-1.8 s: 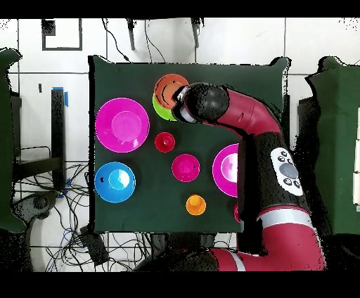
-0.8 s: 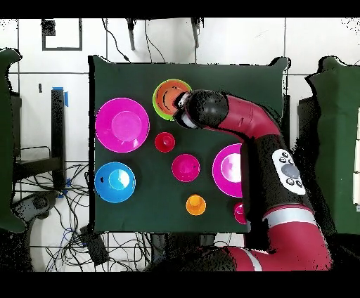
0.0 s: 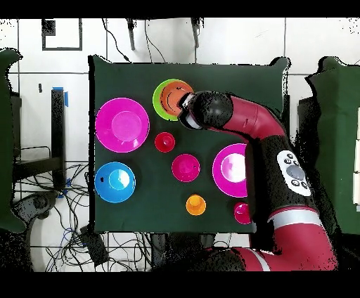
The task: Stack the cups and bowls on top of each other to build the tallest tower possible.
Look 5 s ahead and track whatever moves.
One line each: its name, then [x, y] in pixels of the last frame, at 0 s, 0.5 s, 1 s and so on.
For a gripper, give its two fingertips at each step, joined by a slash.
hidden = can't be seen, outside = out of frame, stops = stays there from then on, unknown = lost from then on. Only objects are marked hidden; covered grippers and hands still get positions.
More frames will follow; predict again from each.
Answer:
orange bowl: [178, 98] [178, 91] [180, 85] [179, 81] [170, 82] [170, 82] [171, 82] [171, 82] stops
gripper: [191, 108]/[191, 108] [193, 99]/[193, 99] [196, 90]/[196, 90] [193, 91]/[193, 91] [185, 90]/[185, 90] [185, 91]/[185, 91] [186, 91]/[186, 91] [187, 91]/[187, 91] [187, 93]/[187, 93] stops

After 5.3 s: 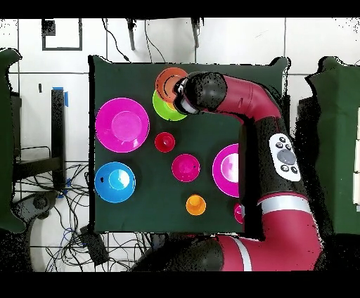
orange bowl: [173, 85] [175, 87] [183, 84] [196, 76] [203, 71] stops
gripper: [188, 94]/[188, 94] [190, 96]/[190, 96] [190, 96]/[194, 99] [188, 95]/[197, 102] [189, 95]/[198, 102] [190, 93]/[199, 100] [204, 74]/[213, 82] [220, 65]/[228, 74] [226, 65]/[233, 73] [221, 72]/[228, 80] [222, 65]/[229, 73]

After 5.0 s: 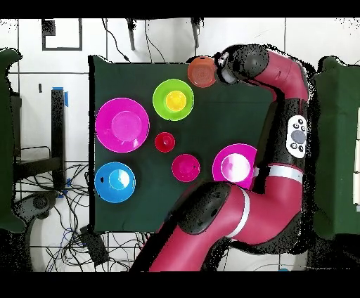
orange bowl: [203, 71] [203, 71] [203, 71] [203, 71] [203, 72] [204, 72] [205, 71] [201, 68] [201, 67] [204, 62] [213, 53]
gripper: [222, 65]/[229, 73] [223, 64]/[230, 73] [220, 66]/[227, 74] [214, 67]/[221, 75] [208, 69]/[215, 77] [211, 72]/[218, 79] [210, 79]/[212, 81] [213, 77]/[213, 77] [214, 75]/[214, 75] [220, 73]/[220, 73] [235, 61]/[235, 61]

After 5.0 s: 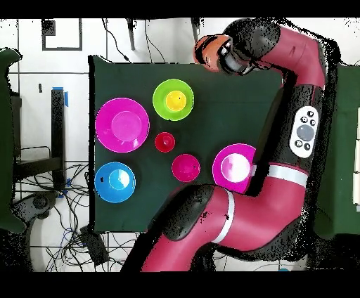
orange bowl: [213, 53] [216, 49] [210, 57] [196, 72] [184, 82] [179, 83] [180, 83] [179, 86] [177, 90] [175, 96] [173, 102]
gripper: [231, 64]/[231, 64] [234, 61]/[234, 61] [228, 67]/[228, 67] [212, 84]/[212, 84] [198, 94]/[198, 94] [194, 93]/[194, 93] [194, 93]/[194, 93] [193, 96]/[193, 96] [191, 99]/[191, 99] [189, 105]/[189, 105] [187, 111]/[187, 111]

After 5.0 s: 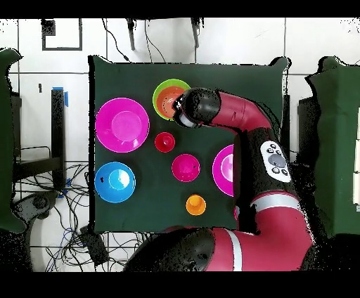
gripper: [187, 111]/[187, 111] [187, 109]/[187, 109] [185, 106]/[186, 106] [177, 103]/[187, 109] [177, 103]/[186, 109] [182, 105]/[182, 105] [182, 105]/[182, 105] [187, 105]/[187, 105] [194, 106]/[194, 106] [188, 108]/[188, 108] [184, 108]/[184, 108]

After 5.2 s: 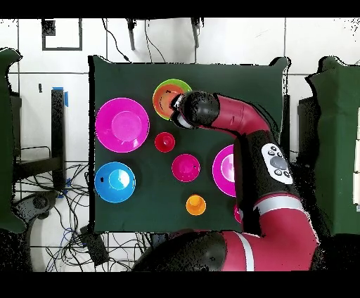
orange bowl: [171, 101] [165, 106] [166, 107] [167, 106] [170, 101] [172, 99] [185, 95] [204, 89] [201, 87] [188, 88] [183, 89]
gripper: [183, 108]/[183, 109] [179, 104]/[188, 111] [179, 104]/[188, 111] [184, 108]/[184, 108] [184, 108]/[184, 108] [184, 108]/[184, 108] [198, 104]/[198, 104] [218, 100]/[218, 100] [212, 99]/[212, 99] [200, 99]/[200, 99] [195, 105]/[195, 105]

